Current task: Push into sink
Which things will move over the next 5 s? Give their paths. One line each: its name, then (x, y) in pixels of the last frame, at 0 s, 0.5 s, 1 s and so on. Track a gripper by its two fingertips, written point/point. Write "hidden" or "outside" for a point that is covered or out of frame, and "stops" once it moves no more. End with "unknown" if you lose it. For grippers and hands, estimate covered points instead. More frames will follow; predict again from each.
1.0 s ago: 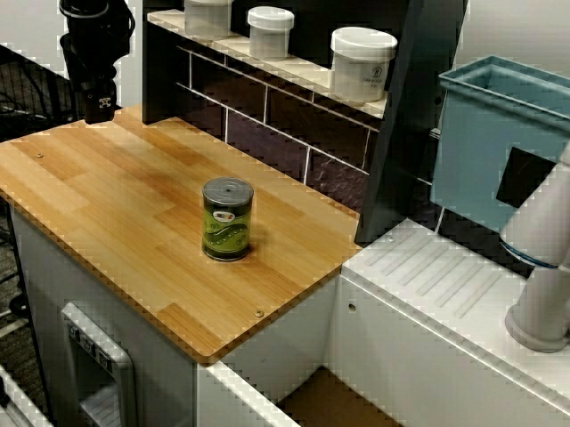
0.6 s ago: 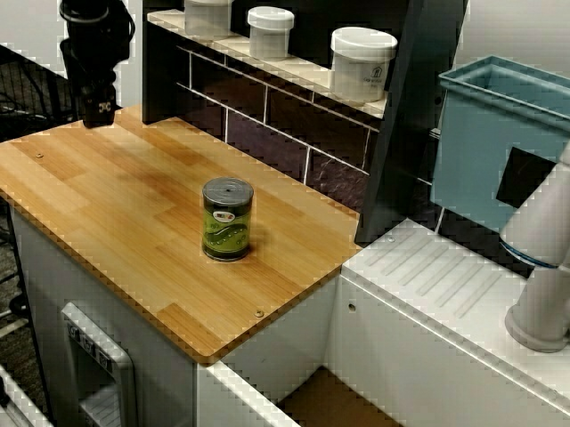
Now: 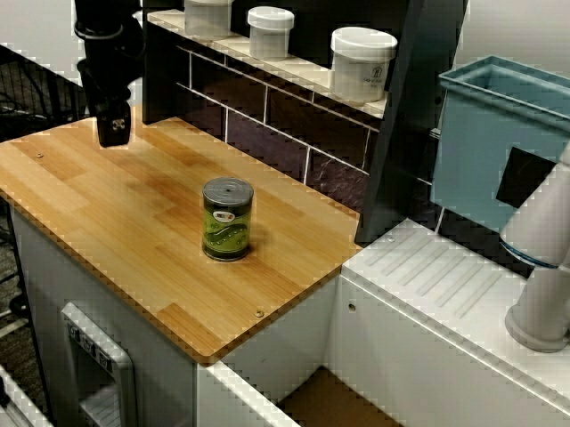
green can: (227, 220) (227, 220) (227, 220) (227, 220) (230, 221) (238, 224) (246, 227) (258, 233) (270, 238) (276, 241) (277, 242)
black gripper: (114, 145)/(96, 117) (135, 159)/(117, 130) (139, 165)/(120, 139) (142, 171)/(124, 148) (153, 181)/(135, 159) (175, 198)/(156, 173) (196, 214)/(178, 187) (219, 229)/(200, 198) (224, 222)/(205, 191) (224, 213)/(203, 182) (233, 210)/(211, 178)

